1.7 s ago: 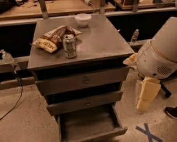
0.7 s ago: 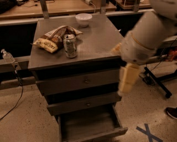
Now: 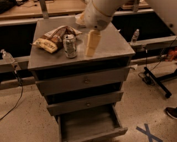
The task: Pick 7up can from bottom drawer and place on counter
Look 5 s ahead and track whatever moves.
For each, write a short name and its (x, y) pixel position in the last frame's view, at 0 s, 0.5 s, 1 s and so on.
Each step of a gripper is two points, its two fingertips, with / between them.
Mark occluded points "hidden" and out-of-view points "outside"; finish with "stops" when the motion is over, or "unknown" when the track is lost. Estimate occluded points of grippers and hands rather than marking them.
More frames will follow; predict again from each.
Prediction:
silver 7up can: (70, 46) (70, 46) (70, 46) (70, 46) (70, 46) (69, 47) (68, 48) (70, 48) (72, 45) (74, 53) (74, 59)
robot gripper with yellow fingers: (88, 56)/(77, 22) (80, 54)/(77, 22) (71, 52)/(77, 23) (65, 48)/(78, 23) (62, 41)/(79, 21) (59, 46)/(71, 28) (55, 50)/(64, 35) (58, 49)/(63, 35) (60, 46)/(61, 33) (61, 57)/(60, 41) (60, 64)/(60, 49)

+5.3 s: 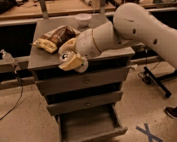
silver 7up can: (74, 62) (74, 80) (74, 98) (74, 110) (81, 107) (88, 105) (91, 106) (91, 107) (92, 109) (92, 120) (91, 127)
robot gripper with yellow fingers: (59, 67)/(59, 52) (61, 83)/(63, 70) (63, 100)/(66, 87) (64, 111)/(68, 99) (72, 109)/(75, 98) (80, 107)/(83, 96) (85, 109)/(86, 98) (85, 110)/(86, 99) (87, 111)/(88, 101) (87, 121)/(89, 112) (86, 128)/(88, 119)

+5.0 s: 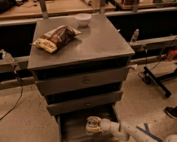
silver 7up can: (91, 127) (91, 127) (92, 125) (94, 123) (95, 121) (96, 118) (96, 119) (94, 119) (93, 119) stops
robot gripper with yellow fingers: (86, 128)/(88, 119) (86, 127)/(88, 118) (88, 124)/(89, 117) (89, 122)/(91, 115) (91, 119)/(92, 113) (92, 117)/(92, 111) (92, 119)/(92, 112) (90, 121)/(90, 113) (89, 122)/(88, 115) (89, 122)/(87, 114) (87, 121)/(87, 112)

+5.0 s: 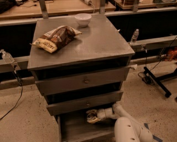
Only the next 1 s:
robot gripper with yellow fingers: (87, 121)/(87, 112) (89, 125)/(87, 109) (92, 129)/(87, 105)

